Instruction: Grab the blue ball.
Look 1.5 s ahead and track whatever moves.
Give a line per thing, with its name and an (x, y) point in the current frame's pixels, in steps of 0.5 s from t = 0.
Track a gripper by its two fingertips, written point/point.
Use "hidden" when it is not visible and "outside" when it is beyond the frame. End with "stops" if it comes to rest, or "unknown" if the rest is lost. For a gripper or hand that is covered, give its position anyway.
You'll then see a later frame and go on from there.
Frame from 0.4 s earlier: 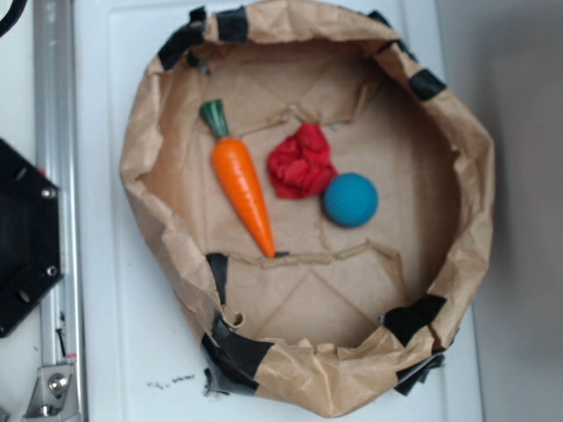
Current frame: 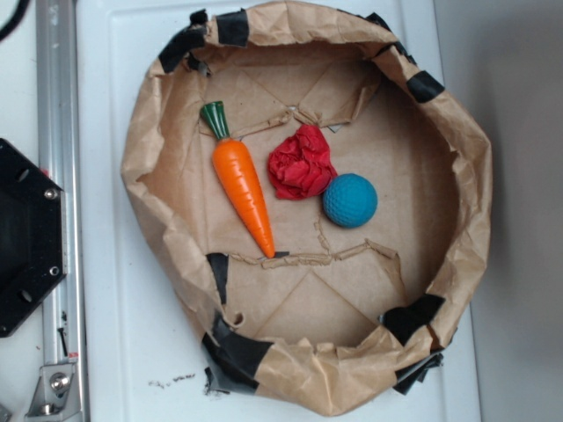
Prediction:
black robot gripper: outside (216, 223)/(237, 140) (316, 205)/(378, 165) (318, 209)/(376, 178)

